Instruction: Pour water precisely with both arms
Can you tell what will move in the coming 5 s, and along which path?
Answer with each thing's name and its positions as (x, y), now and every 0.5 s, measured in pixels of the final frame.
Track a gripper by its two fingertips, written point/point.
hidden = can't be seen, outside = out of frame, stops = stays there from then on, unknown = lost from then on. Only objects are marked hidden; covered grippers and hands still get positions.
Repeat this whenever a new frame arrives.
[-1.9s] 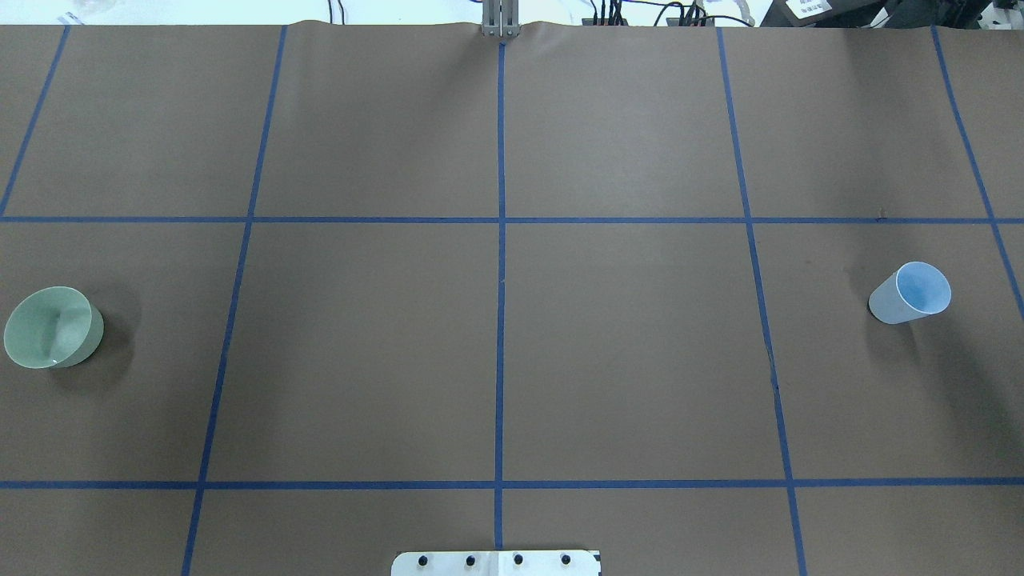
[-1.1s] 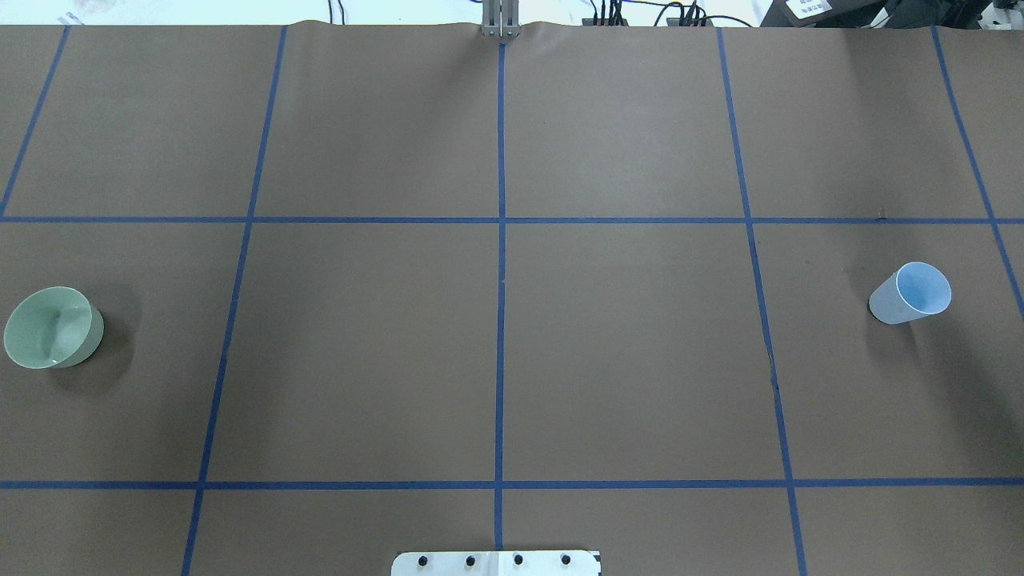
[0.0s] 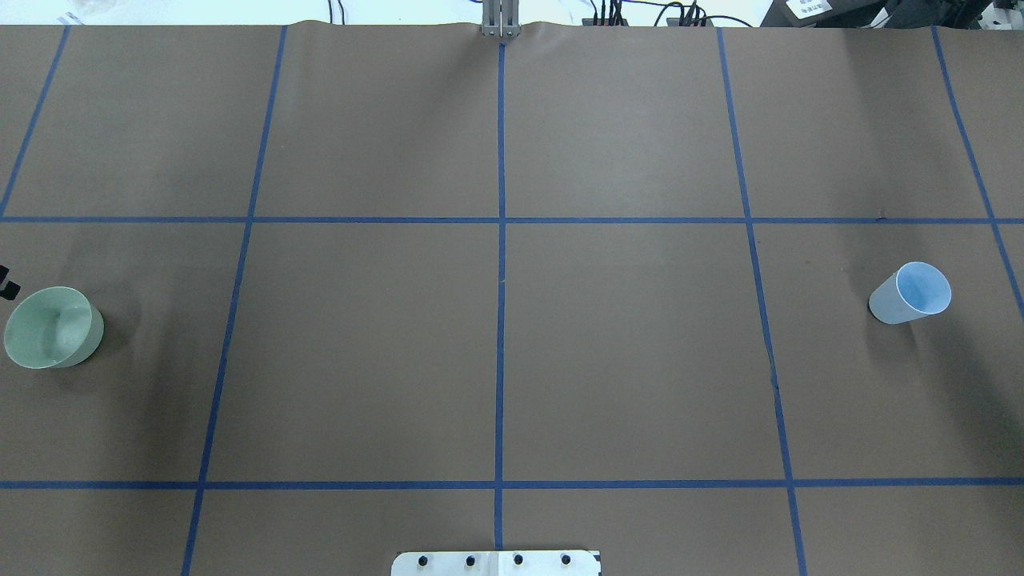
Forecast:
pale green bowl: (53, 328) (53, 328) (96, 301) (143, 271) (239, 232) (360, 239) (506, 279) stops
robot's left gripper: outside/(12, 293) outside/(37, 317) (2, 322)/(42, 328) (48, 313)/(50, 313) (216, 235)/(217, 235) (414, 271)/(415, 270) (466, 289)/(467, 288) (469, 298)/(471, 297) (466, 295)/(468, 294) (443, 285)/(486, 271) (394, 291)/(452, 271)
robot's right gripper: outside outside outside outside outside outside outside outside outside (1011, 217)/outside (984, 246)/outside

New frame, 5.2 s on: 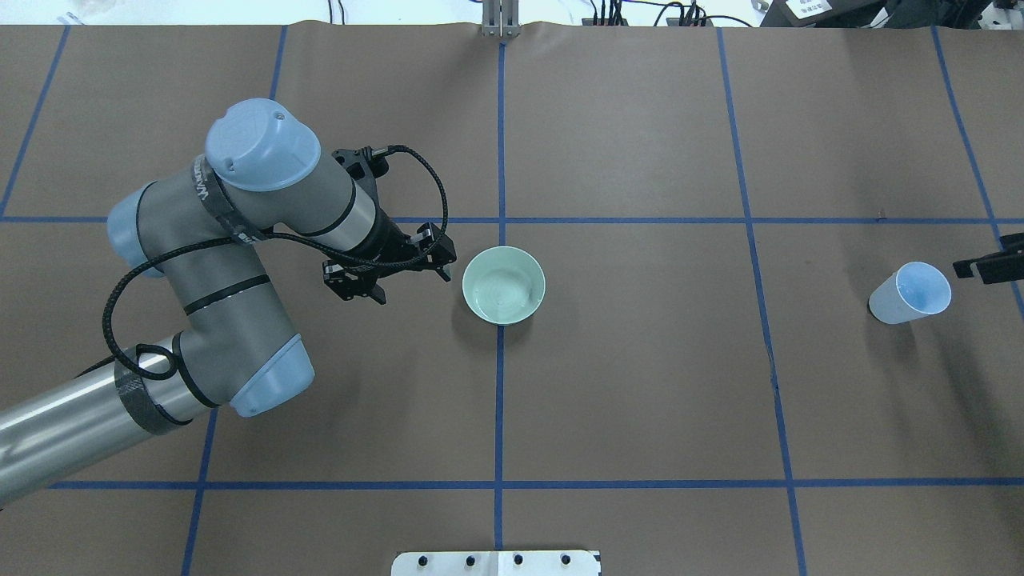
light blue cup: (910, 293) (910, 293) (910, 293) (910, 293) (910, 293) (910, 292) (908, 291) (907, 291) (907, 291) (907, 291) (871, 265)
robot's left gripper: (386, 294)/(444, 274) (374, 297)/(432, 278) (373, 295)/(431, 275) (372, 295)/(430, 275) (365, 296)/(423, 276) (364, 296)/(423, 276) (363, 295)/(422, 275) stops
robot's right gripper: (961, 268)/(1004, 244) (949, 300)/(985, 269) (964, 312)/(998, 278) (939, 314)/(971, 280) (915, 317)/(949, 282) (912, 314)/(947, 279) (897, 313)/(933, 278) (884, 310)/(919, 275) (886, 307)/(921, 273) (882, 303)/(917, 269) (880, 299)/(909, 271)

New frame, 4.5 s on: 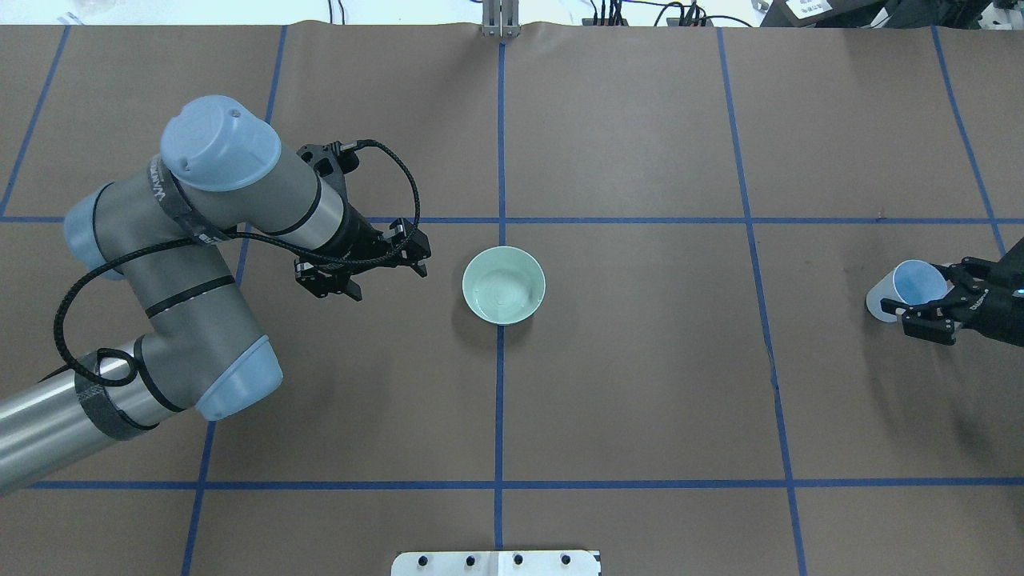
light blue cup: (907, 291) (869, 264) (832, 237) (794, 210) (684, 218) (599, 255) (560, 278) hidden hidden hidden hidden
robot's left gripper: (360, 291)/(419, 270) (360, 289)/(419, 268) (354, 283)/(413, 261) (324, 280)/(384, 256) (292, 267)/(352, 248) (220, 263)/(280, 256) (190, 268)/(250, 264) stops
robot's right gripper: (882, 303)/(917, 269) (879, 298)/(908, 271) (831, 264)/(857, 239) (748, 203)/(778, 181) (657, 226)/(692, 201) (569, 269)/(606, 241) (537, 294)/(574, 263) (538, 305)/(570, 270) (534, 303)/(562, 266) (537, 293)/(561, 253) (538, 290)/(559, 249)

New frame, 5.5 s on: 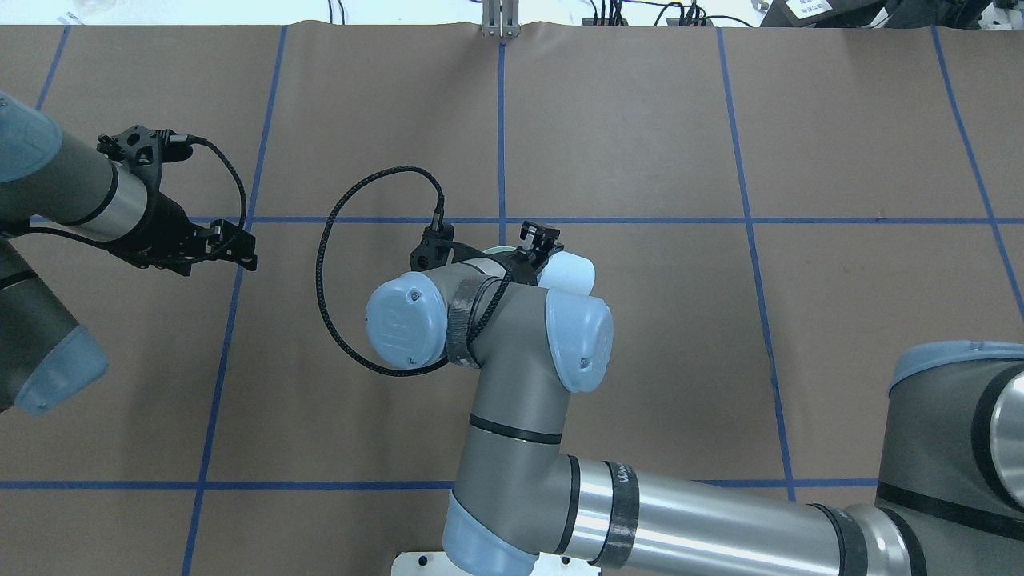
light blue cup: (560, 275) (561, 281) (565, 282) (562, 281) (556, 277) (569, 269) (584, 259) hidden (807, 227) (842, 231) (865, 233)
robot's left gripper: (192, 267)/(252, 263) (191, 268)/(251, 263) (191, 268)/(251, 263) (191, 268)/(251, 264) (192, 267)/(252, 263) (194, 265)/(254, 261) (193, 263)/(253, 259) (191, 258)/(251, 253) (188, 252)/(249, 247) (182, 243)/(243, 237) (182, 242)/(243, 236)
robot's right gripper: (541, 290)/(556, 248) (547, 296)/(558, 253) (553, 298)/(562, 255) (552, 296)/(559, 253) (545, 294)/(553, 250) (536, 288)/(555, 247) (585, 274)/(619, 239) (679, 246)/(721, 217) (779, 235)/(821, 213) (819, 235)/(858, 220) (852, 232)/(890, 219)

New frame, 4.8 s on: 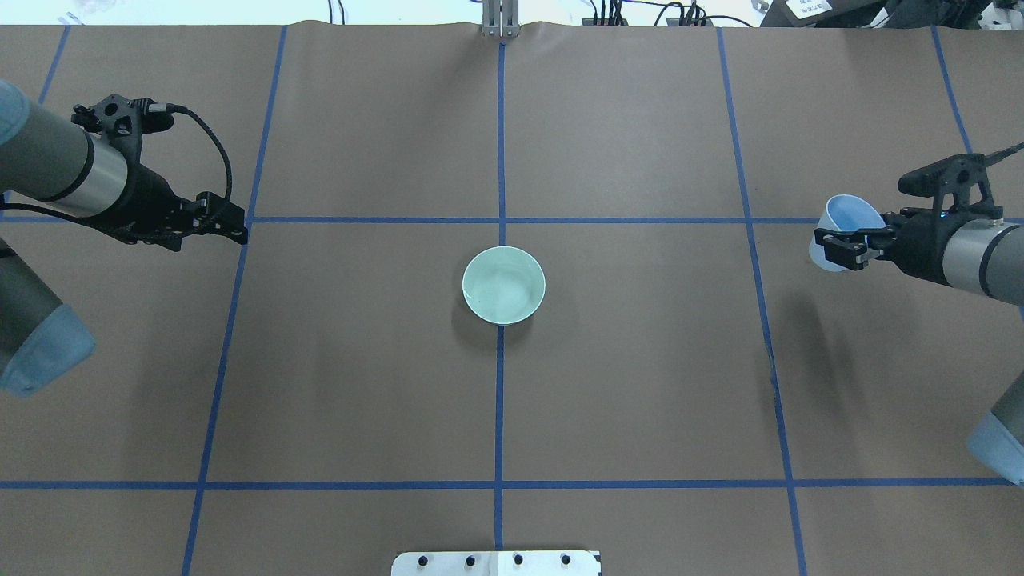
light blue cup: (848, 232) (889, 235) (906, 243) (917, 252) (918, 261) (919, 270) (918, 277) stops
robot's right gripper: (838, 234)/(876, 220) (866, 234)/(903, 222) (883, 242)/(919, 234) (897, 250)/(933, 242) (894, 262)/(931, 251) (894, 271)/(931, 259) (888, 280)/(938, 264) (892, 283)/(942, 266) (900, 289)/(950, 272) (931, 318)/(979, 298) (968, 335)/(1015, 315)

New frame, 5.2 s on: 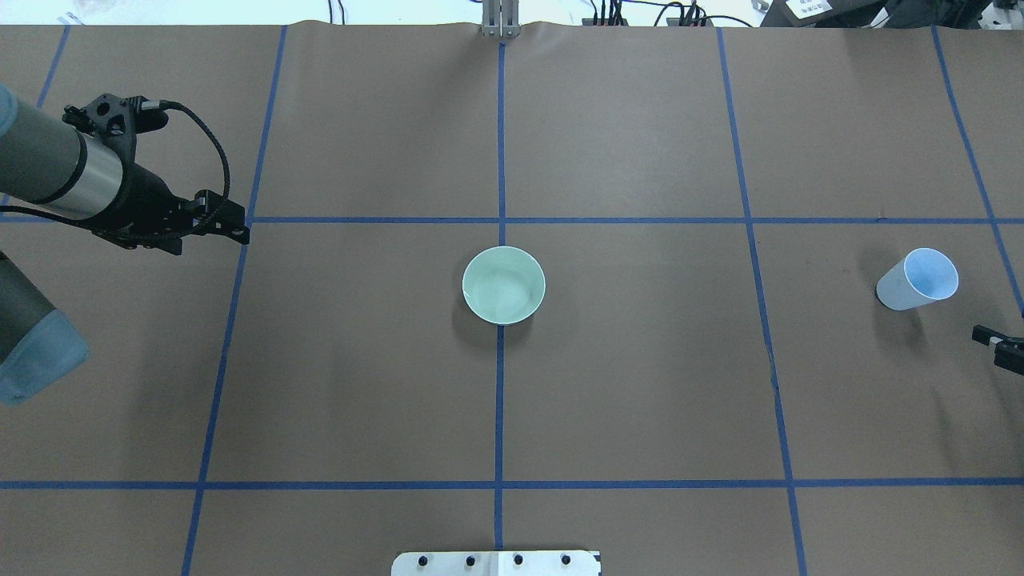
pale green bowl: (504, 285) (504, 285) (504, 285) (504, 285) (504, 285) (504, 285) (504, 285) (504, 285) (504, 283) (479, 270) (398, 240)
robot's left gripper: (183, 246)/(244, 237) (183, 247)/(244, 238) (154, 242)/(216, 237) (158, 230)/(222, 225) (320, 253)/(381, 245) (400, 290)/(456, 285) (439, 295)/(488, 290) (447, 293)/(484, 289) (458, 292)/(471, 290) (439, 255)/(440, 255) (275, 255)/(276, 255)
robot's right gripper: (976, 328)/(1022, 309) (999, 260)/outside (1010, 182)/outside outside outside outside outside stops

